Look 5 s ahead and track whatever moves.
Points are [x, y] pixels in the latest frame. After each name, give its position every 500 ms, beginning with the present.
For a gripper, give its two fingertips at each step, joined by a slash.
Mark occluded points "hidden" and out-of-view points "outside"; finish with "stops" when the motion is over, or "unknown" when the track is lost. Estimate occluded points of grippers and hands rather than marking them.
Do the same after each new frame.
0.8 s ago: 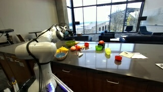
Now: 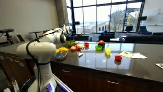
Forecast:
gripper: [71, 35]/[70, 35] [68, 35]/[67, 35] [70, 36]/[70, 36] [72, 36]/[72, 36] [71, 37]/[71, 37] [72, 39]/[71, 39] [73, 39]/[73, 39] stops

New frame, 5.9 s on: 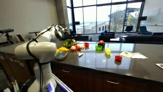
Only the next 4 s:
gripper: [74, 38]/[73, 38] [74, 36]/[74, 36] [74, 34]/[74, 34] [72, 35]/[72, 35] [69, 37]/[69, 37] [66, 40]/[66, 40] [67, 41]/[65, 41] stops

